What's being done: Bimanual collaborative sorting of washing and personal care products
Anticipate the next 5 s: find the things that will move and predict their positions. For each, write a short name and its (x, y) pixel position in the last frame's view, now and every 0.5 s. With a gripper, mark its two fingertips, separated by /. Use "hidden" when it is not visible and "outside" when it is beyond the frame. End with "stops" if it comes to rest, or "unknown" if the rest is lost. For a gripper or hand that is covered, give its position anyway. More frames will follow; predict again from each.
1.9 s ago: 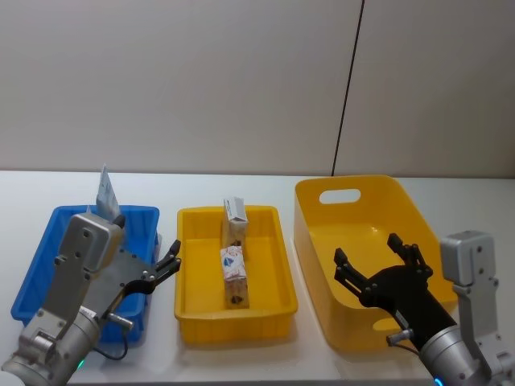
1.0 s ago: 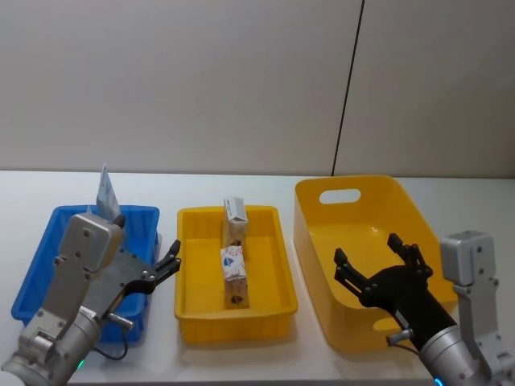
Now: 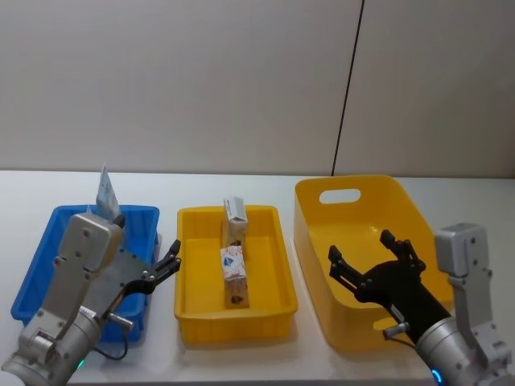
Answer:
white carton with red floral pattern: (234, 277) (234, 277) (234, 277) (234, 277) (234, 277) (234, 277) (234, 277) (231, 276) (222, 277) (223, 256) (251, 219)
robot's right gripper: (331, 249)/(382, 233) (306, 244)/(354, 226) (275, 240)/(321, 224) (252, 238)/(298, 227) (225, 237)/(270, 229) (202, 243)/(247, 235) (196, 255)/(242, 249) (201, 268)/(241, 262) (210, 269)/(230, 266) (215, 240)/(231, 238) (232, 198)/(248, 196)

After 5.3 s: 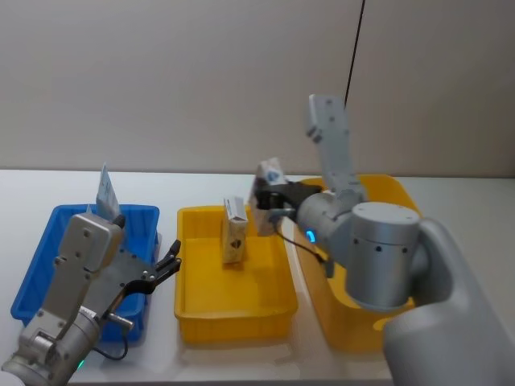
white carton with red floral pattern: (268, 197) (333, 206) (367, 252) (383, 294) (390, 302) stops
robot's left gripper: (125, 219)/(177, 245) (125, 219)/(177, 245) (125, 219)/(177, 245) (125, 219)/(177, 245) (125, 219)/(177, 245) (118, 215)/(170, 241) (94, 209)/(148, 228) (72, 214)/(126, 225) (62, 225)/(116, 232) (72, 235)/(112, 239) (85, 244)/(104, 246)
robot's right gripper: (263, 180)/(280, 179) (332, 183)/(350, 184) (375, 200)/(394, 201) (375, 204)/(420, 207) (374, 202)/(428, 204) stops

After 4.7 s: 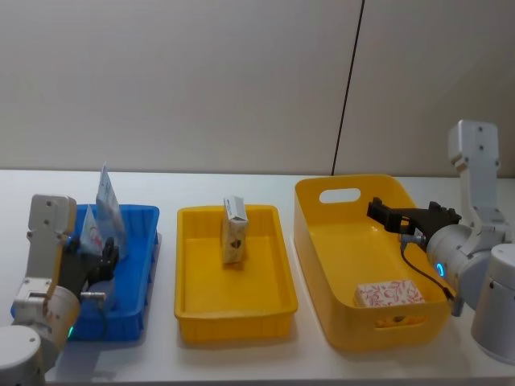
light blue and white cleanser tube: (97, 262) (95, 262) (95, 247) (106, 195) (157, 172) (207, 149) (251, 132) (264, 134) (278, 137) stops
robot's left gripper: (80, 240)/(109, 243) (85, 245)/(101, 247) (85, 227)/(99, 229) (97, 174)/(111, 177) (132, 133)/(145, 138) (197, 111)/(210, 117) (253, 112)/(264, 119) (271, 115)/(282, 123) (277, 116)/(288, 124) stops
robot's right gripper: (376, 201)/(430, 203) (376, 201)/(430, 203) (376, 201)/(430, 203) (376, 201)/(430, 203) (376, 201)/(430, 203) (376, 201)/(430, 203) (376, 201)/(430, 203) (365, 201)/(419, 200) (343, 205)/(396, 194) (333, 204)/(384, 184) (335, 188)/(386, 163)

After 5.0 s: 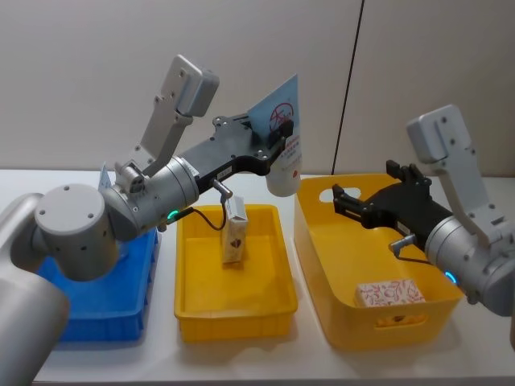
light blue and white cleanser tube: (280, 138) (280, 138) (280, 138) (280, 138) (280, 138) (278, 138) (272, 139) (267, 138) (291, 134) (345, 134) (392, 155)
robot's left gripper: (279, 117)/(290, 125) (279, 116)/(290, 125) (279, 116)/(290, 125) (279, 116)/(290, 125) (279, 116)/(290, 125) (279, 116)/(290, 125) (278, 115)/(291, 125) (270, 107)/(302, 133) (265, 104)/(307, 138) stops
robot's right gripper: (335, 188)/(386, 163) (327, 187)/(376, 159) (305, 196)/(347, 164) (287, 191)/(327, 157) (268, 185)/(305, 150) (254, 179)/(284, 149) (248, 168)/(263, 152) (246, 163)/(256, 152) (272, 154)/(281, 147) (329, 151)/(339, 145) (378, 167)/(395, 161)

